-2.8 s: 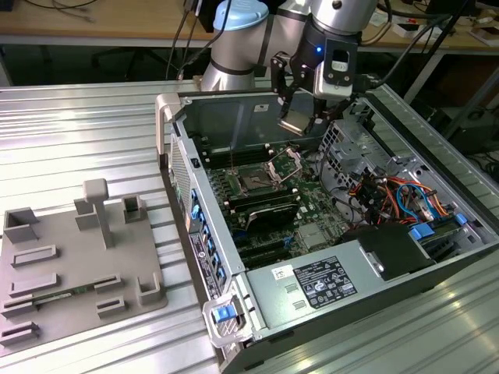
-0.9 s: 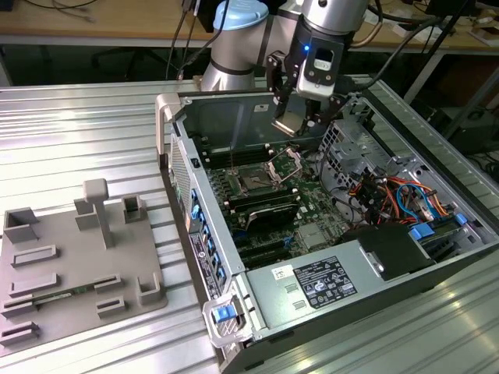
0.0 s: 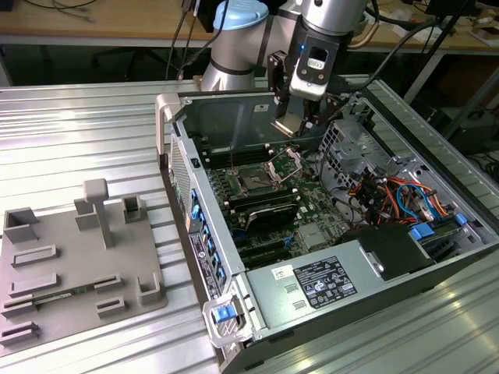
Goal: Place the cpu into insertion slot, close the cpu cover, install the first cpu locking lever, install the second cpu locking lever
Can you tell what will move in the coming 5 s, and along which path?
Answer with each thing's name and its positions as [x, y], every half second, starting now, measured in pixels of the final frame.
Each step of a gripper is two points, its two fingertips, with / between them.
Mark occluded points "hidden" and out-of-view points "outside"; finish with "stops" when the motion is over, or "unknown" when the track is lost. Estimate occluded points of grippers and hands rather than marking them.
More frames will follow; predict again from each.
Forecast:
square CPU chip: [288, 125] [287, 125] [286, 125] [286, 125] [285, 125] [285, 125] [284, 126] [283, 127] [282, 127] stops
gripper: [302, 130]/[282, 116] [301, 131]/[282, 116] [300, 131]/[282, 116] [299, 132]/[281, 116] [299, 132]/[281, 116] [298, 133]/[281, 117] [297, 133]/[281, 117] [297, 134]/[280, 117] [296, 134]/[280, 117] stops

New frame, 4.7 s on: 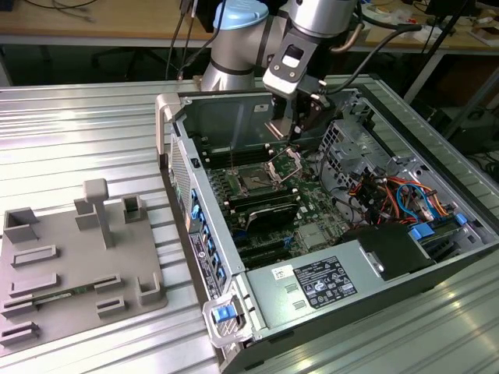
square CPU chip: [281, 128] [279, 131] [277, 133] [276, 136] [275, 138] [273, 141] [273, 143] [271, 144] [270, 148] [269, 151] [268, 153]
gripper: [294, 135]/[279, 118] [292, 138]/[277, 121] [290, 141]/[277, 124] [288, 145]/[277, 127] [285, 148]/[275, 130] [284, 150]/[275, 132] [283, 149]/[274, 131] [281, 150]/[272, 132] [280, 154]/[271, 136] [279, 158]/[271, 140] [279, 161]/[270, 143]

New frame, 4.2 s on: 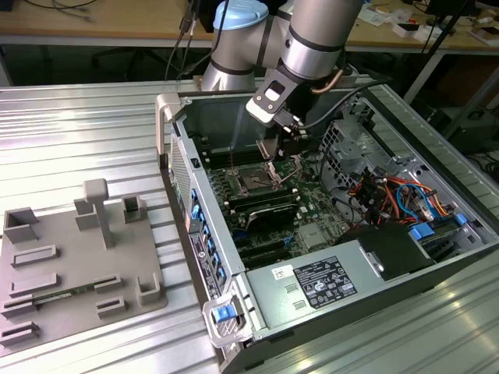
square CPU chip: [269, 150] [268, 152] [268, 154] [267, 156] [267, 158] [267, 159] [266, 160] [264, 163] [261, 165] [259, 168] [257, 171]
gripper: [280, 155]/[271, 137] [279, 159]/[271, 141] [278, 163]/[270, 145] [278, 165]/[269, 147] [277, 165]/[269, 147] [277, 165]/[269, 147] [277, 167]/[269, 149] [274, 169]/[266, 152] [271, 171]/[263, 153] [268, 174]/[260, 156] [266, 176]/[258, 159]

